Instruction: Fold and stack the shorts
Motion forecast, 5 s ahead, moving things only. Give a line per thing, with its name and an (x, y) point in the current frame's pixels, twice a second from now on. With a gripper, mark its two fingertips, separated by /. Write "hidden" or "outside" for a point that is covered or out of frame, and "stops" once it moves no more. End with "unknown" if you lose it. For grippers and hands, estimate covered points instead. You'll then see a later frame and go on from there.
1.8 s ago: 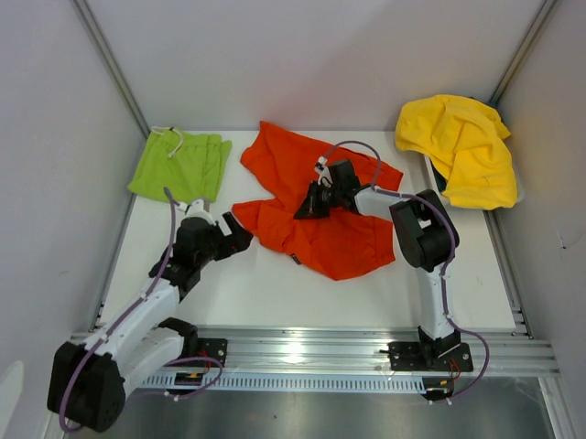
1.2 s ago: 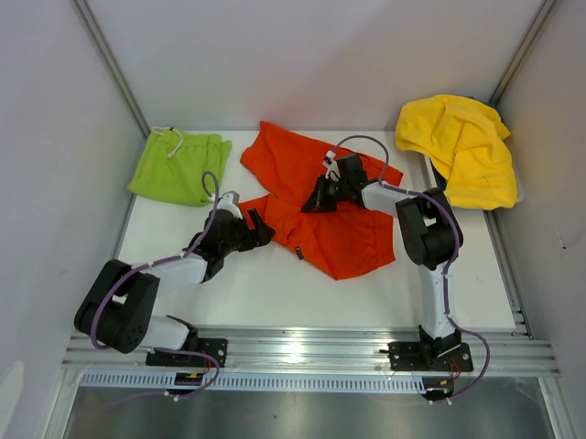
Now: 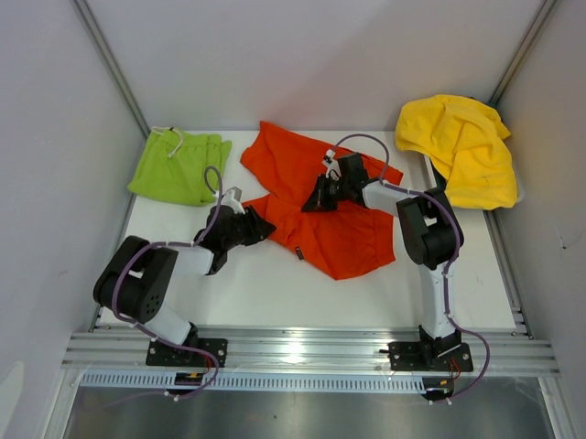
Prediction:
robot's left gripper: (267, 229)/(275, 226) (266, 237)/(277, 233) (272, 231)/(272, 231) (264, 220)/(264, 220) (243, 239)/(243, 239) (238, 250)/(238, 250) (237, 254)/(237, 254) (237, 256)/(237, 256) (237, 258)/(237, 258) (245, 259)/(245, 259) (234, 240)/(234, 240)
robot's right gripper: (303, 210)/(303, 210) (303, 210)/(303, 210) (303, 210)/(303, 210) (300, 209)/(311, 213) (343, 211)/(359, 217) (382, 261)/(397, 271) (383, 259)/(396, 271) (389, 262)/(389, 262) (416, 260)/(416, 260) (418, 251)/(418, 251) (427, 239)/(427, 239)

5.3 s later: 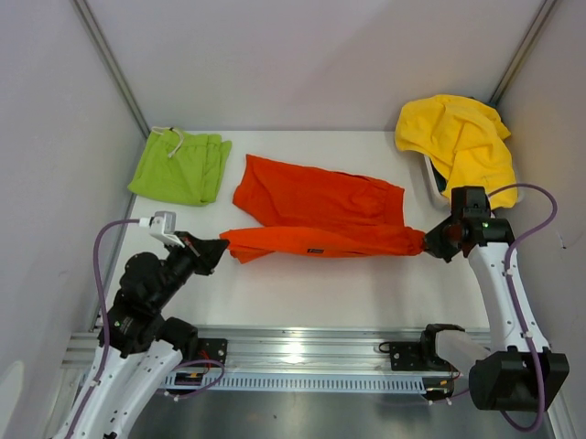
orange shorts: (320, 212) (320, 218) (316, 212) (311, 208) (299, 237) (308, 262) (314, 261) (323, 259) (329, 258) stops
robot's left gripper: (227, 239)/(227, 239) (224, 241)/(224, 241) (228, 203)/(228, 203) (217, 192)/(217, 192) (193, 220)/(193, 220) (220, 209)/(220, 209) (240, 197)/(240, 197) (251, 191)/(251, 191) (247, 183)/(272, 176) (238, 184)/(265, 178) (244, 222)/(270, 217)
robot's right gripper: (425, 248)/(425, 248) (427, 254)/(427, 254) (428, 229)/(428, 229) (427, 217)/(427, 217) (428, 254)/(428, 254) (424, 272)/(424, 272) (418, 283)/(418, 283) (423, 267)/(423, 267) (423, 235)/(436, 261) (423, 238)/(443, 265) (419, 241)/(437, 260)

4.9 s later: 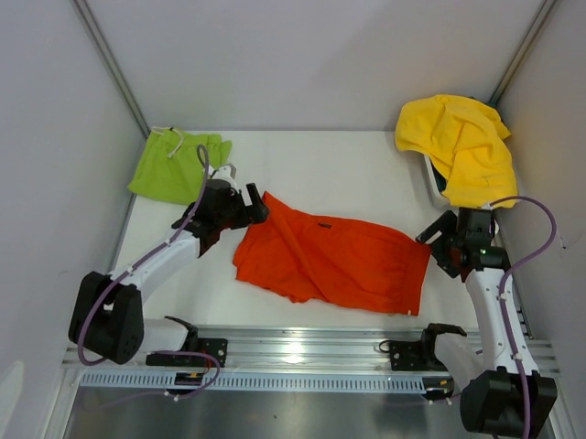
robot's left gripper: (242, 217)/(268, 211) (250, 245)/(270, 242) (253, 253)/(262, 252) (254, 254)/(254, 254) (239, 255)/(239, 255) (224, 267)/(249, 261) (218, 255)/(246, 247) (254, 249)/(283, 248) (292, 243)/(320, 245) (289, 240)/(316, 239) (282, 237)/(309, 235)
robot's right gripper: (419, 239)/(439, 261) (415, 249)/(431, 263) (420, 253)/(422, 255) (421, 253)/(421, 253) (421, 255)/(421, 255) (421, 252)/(421, 252) (415, 230)/(434, 248) (405, 255)/(423, 276) (401, 264)/(423, 290) (381, 281)/(401, 309) (385, 280)/(399, 309)

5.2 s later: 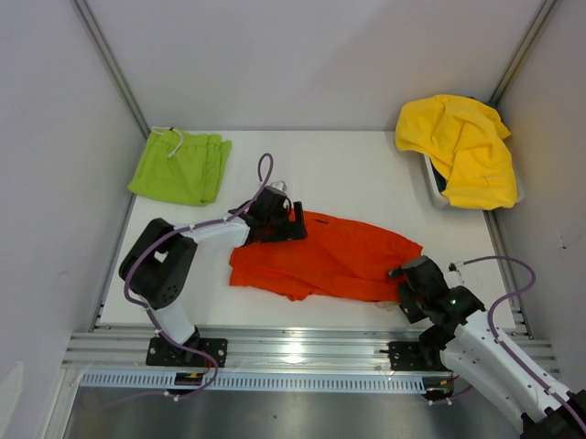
orange shorts: (324, 255) (323, 252) (323, 250) (319, 249) (309, 250) (293, 259) (271, 277) (266, 275) stops
robot's left gripper: (279, 238)/(306, 234) (277, 236)/(303, 232) (272, 231)/(299, 227) (269, 230)/(297, 226) (281, 240)/(309, 239) (302, 244)/(330, 247) (300, 250)/(325, 265) (321, 263)/(342, 290) (321, 259)/(343, 285) (328, 263)/(349, 290) (331, 271)/(337, 278)
robot's right gripper: (389, 275)/(402, 304) (397, 264)/(405, 290) (404, 271)/(405, 272) (400, 257)/(402, 258) (390, 252)/(391, 253) (367, 263)/(368, 264) (359, 269)/(361, 271) (352, 260)/(355, 261) (350, 262)/(352, 264) stops

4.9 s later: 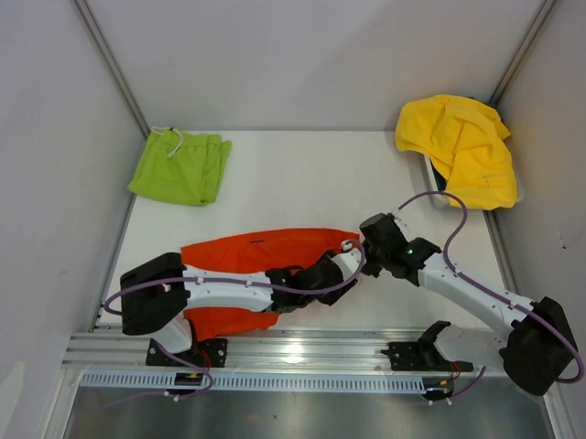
orange shorts: (263, 276) (263, 277) (261, 277) (259, 276) (258, 276) (259, 275) (270, 263) (290, 255) (312, 252) (320, 249) (319, 247)
robot's left gripper: (331, 270)/(343, 285) (331, 274)/(331, 274) (327, 274)/(327, 274) (324, 273)/(324, 273) (323, 273)/(323, 273) (323, 274)/(323, 274) (319, 268)/(339, 291) (319, 263)/(338, 283) (261, 235)/(287, 239) (234, 262)/(260, 259) (250, 266)/(264, 264)
robot's right gripper: (348, 261)/(350, 263) (337, 260)/(354, 276) (344, 258)/(359, 283) (339, 254)/(350, 280) (333, 253)/(342, 277) (334, 259)/(336, 265) (345, 245)/(346, 246) (363, 232)/(365, 233) (388, 225)/(389, 225) (396, 204)/(398, 204) (379, 203)/(381, 203)

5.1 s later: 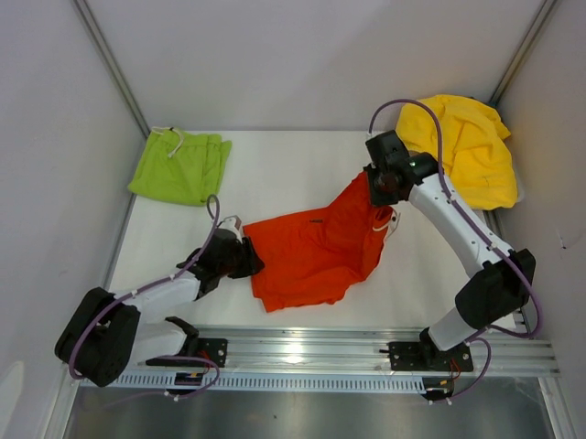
orange shorts: (319, 247) (305, 256) (299, 264) stops
robot's left gripper: (251, 266)/(263, 264) (260, 263)/(265, 262) (256, 267)/(261, 266) (256, 268)/(260, 267) (255, 268)/(260, 267) (237, 265)/(262, 260) (237, 265)/(261, 258) (214, 249)/(238, 237) (210, 241)/(235, 228) (207, 241)/(234, 229) (217, 235)/(244, 226)
robot's right gripper: (377, 203)/(379, 203) (332, 214)/(333, 213) (302, 238)/(303, 237) (287, 243)/(295, 240) (269, 245)/(289, 241) (308, 239)/(324, 239) (326, 238)/(342, 240) (341, 234)/(357, 236) (334, 230)/(351, 232) (331, 227)/(347, 228) (321, 236)/(333, 237)

